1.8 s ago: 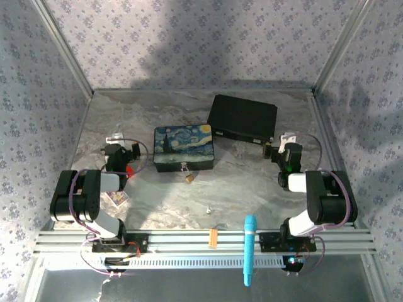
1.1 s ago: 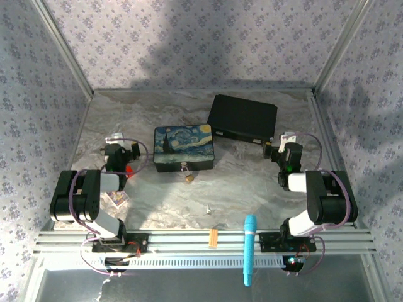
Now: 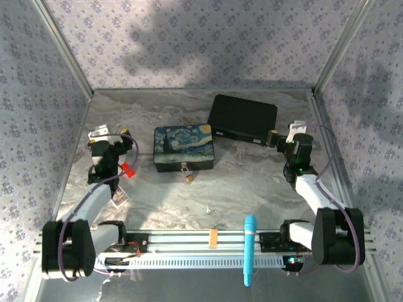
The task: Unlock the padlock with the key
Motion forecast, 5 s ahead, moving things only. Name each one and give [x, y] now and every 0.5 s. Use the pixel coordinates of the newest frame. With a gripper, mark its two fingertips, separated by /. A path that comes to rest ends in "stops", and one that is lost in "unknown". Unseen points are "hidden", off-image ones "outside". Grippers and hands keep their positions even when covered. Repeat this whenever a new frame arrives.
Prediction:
small silver key: [208, 209] [208, 209] hidden hidden hidden hidden [214, 210] [215, 196] [212, 191] [208, 180] [196, 164]
robot's left gripper: [100, 138]/[123, 131] [134, 149]/[150, 139] [170, 173]/[187, 168] [173, 182]/[190, 176] [171, 183]/[188, 177] [169, 184]/[187, 178] [177, 181]/[192, 175] [199, 184]/[207, 179] [210, 184]/[213, 182] [208, 175]/[208, 175] [193, 155]/[193, 155]
robot's right gripper: [275, 132]/[298, 134] [247, 146]/[266, 149] [211, 194]/[222, 192] [209, 212]/[215, 211] [206, 211]/[212, 210] [210, 212]/[212, 212] [219, 208]/[220, 207] [217, 197]/[218, 197] [213, 190]/[213, 190] [208, 183]/[219, 179] [201, 160]/[206, 160]

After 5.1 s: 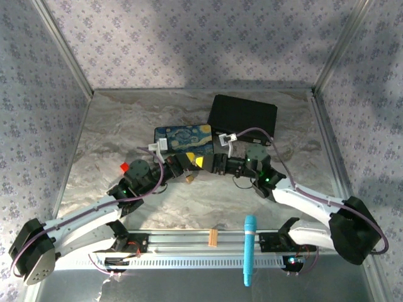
small silver key: [193, 162] [188, 161] [187, 162] [187, 163] [186, 162] [189, 162] [201, 169] [207, 177] [208, 179] [207, 181] [202, 182]
robot's left gripper: [194, 155]/[194, 155] [192, 152]/[192, 152] [190, 152]/[190, 152] [189, 152]/[189, 152] [189, 152]/[190, 152] [180, 158]/[189, 152] [178, 176]/[191, 170] [179, 179]/[191, 175] [184, 179]/[191, 176] [191, 177]/[193, 177] [191, 174]/[192, 173]
robot's right gripper: [197, 160]/[200, 159] [192, 159]/[193, 159] [191, 159]/[192, 159] [190, 162]/[191, 162] [191, 160]/[191, 159] [194, 160]/[194, 160] [207, 173]/[207, 173] [211, 177]/[211, 177] [212, 178]/[212, 178] [212, 180]/[212, 180] [205, 182]/[205, 182]

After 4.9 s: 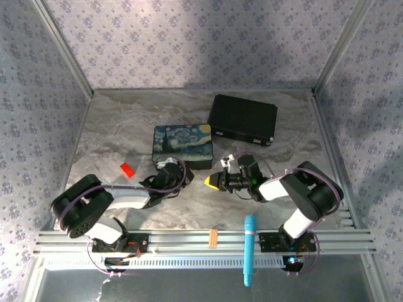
small silver key: [202, 182] [201, 180] [200, 179] [200, 177] [200, 176] [200, 175] [199, 170] [201, 171] [203, 175] [203, 177] [203, 181]
robot's left gripper: [191, 175]/[192, 174] [193, 173]/[194, 172] [196, 170]/[196, 168] [196, 169]/[197, 168] [196, 169]/[197, 168] [196, 169]/[196, 168] [196, 168]/[197, 167] [199, 169]/[199, 168] [200, 174]/[200, 173] [199, 175]/[200, 174] [200, 179]/[201, 178]
robot's right gripper: [206, 182]/[206, 182] [205, 180]/[205, 180] [203, 179]/[203, 179] [204, 176]/[204, 176] [205, 176]/[205, 176] [203, 175]/[203, 175] [202, 172]/[202, 172] [203, 171]/[203, 171] [208, 174]/[211, 176] [212, 182]/[222, 176] [211, 183]/[219, 173]

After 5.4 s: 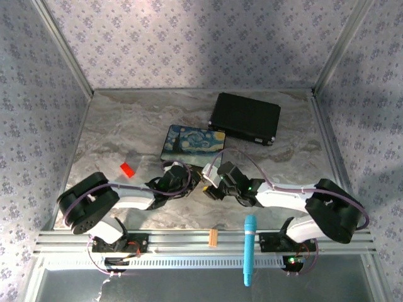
small silver key: [204, 184] [202, 183] [202, 182] [203, 180] [203, 181] [203, 182] [197, 187] [186, 189] hidden hidden hidden
Starry Night tin box: [192, 149] [193, 150] [192, 149] [192, 149] [191, 149] [190, 150] [187, 152] [182, 150] [181, 150] stops
robot's left gripper: [200, 179]/[201, 177] [199, 179]/[200, 178] [199, 178]/[200, 177] [200, 177]/[200, 176] [200, 177]/[200, 176] [199, 180]/[199, 179] [193, 183]/[194, 182] [179, 183]/[181, 182] [176, 185]/[180, 185] [169, 184]/[172, 184] [171, 184]/[176, 184]
robot's right gripper: [205, 188]/[212, 178] [202, 183]/[207, 176] [203, 181]/[204, 179] [205, 179]/[206, 177] [205, 179]/[208, 176] [210, 175]/[218, 171] [210, 154]/[224, 151] [206, 153]/[218, 151] [205, 152]/[217, 150] stops

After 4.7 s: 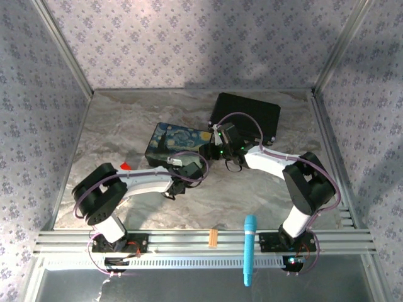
small silver key: hidden hidden hidden [174, 188] [174, 187] [174, 186] [174, 185] hidden hidden hidden [192, 189]
brass padlock: hidden hidden hidden [174, 182] [175, 180] [176, 178] [176, 177] [174, 177] [176, 177] [185, 178] [196, 179]
Starry Night tin box: [178, 148] [178, 148] [178, 149] [179, 149] [179, 147] [180, 146] [180, 145] [180, 145] [180, 145] [186, 147] [192, 148]
robot's left gripper: [167, 184]/[171, 184] [171, 184]/[177, 184] [167, 182]/[189, 183] [155, 174]/[173, 166] [151, 176]/[166, 164] [149, 179]/[164, 167] [150, 183]/[165, 171] [149, 183]/[164, 171] [149, 183]/[164, 171] [147, 180]/[163, 170] [164, 153]/[187, 159]
robot's right gripper: [202, 152]/[214, 150] [202, 152]/[214, 150] [204, 150]/[220, 148] [209, 142]/[228, 136] [179, 187]/[190, 180] [179, 178]/[190, 173] [177, 180]/[189, 175] [172, 179]/[185, 176] [175, 178]/[183, 177] [185, 180]/[188, 180] [193, 181]/[195, 181]

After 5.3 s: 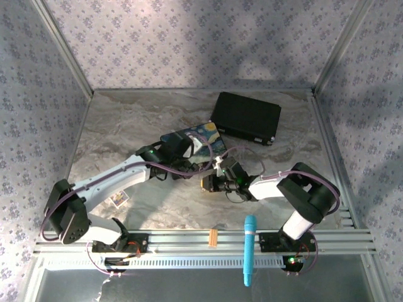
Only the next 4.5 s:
brass padlock: [203, 180] [206, 178] [208, 176] [211, 173] hidden hidden hidden [220, 175] [225, 180] [226, 182]
Starry Night tin box: [195, 150] [195, 148] [196, 146] [196, 144] [195, 144] [189, 144] [181, 144] [175, 143] stops
robot's left gripper: [178, 152]/[193, 166] [189, 162]/[195, 172] [192, 162]/[196, 168] [197, 161]/[199, 165] [199, 162]/[202, 166] [197, 162]/[201, 167] [178, 159]/[188, 173] [158, 157]/[171, 171] [145, 153]/[161, 164] [140, 154]/[160, 163]
robot's right gripper: [202, 182]/[204, 182] [204, 182]/[206, 182] [206, 176]/[207, 177] [208, 172]/[209, 172] [213, 161]/[214, 162] [211, 166]/[212, 167] [211, 174]/[212, 174] [221, 181]/[223, 181] [225, 184]/[230, 185] [227, 185]/[239, 185]

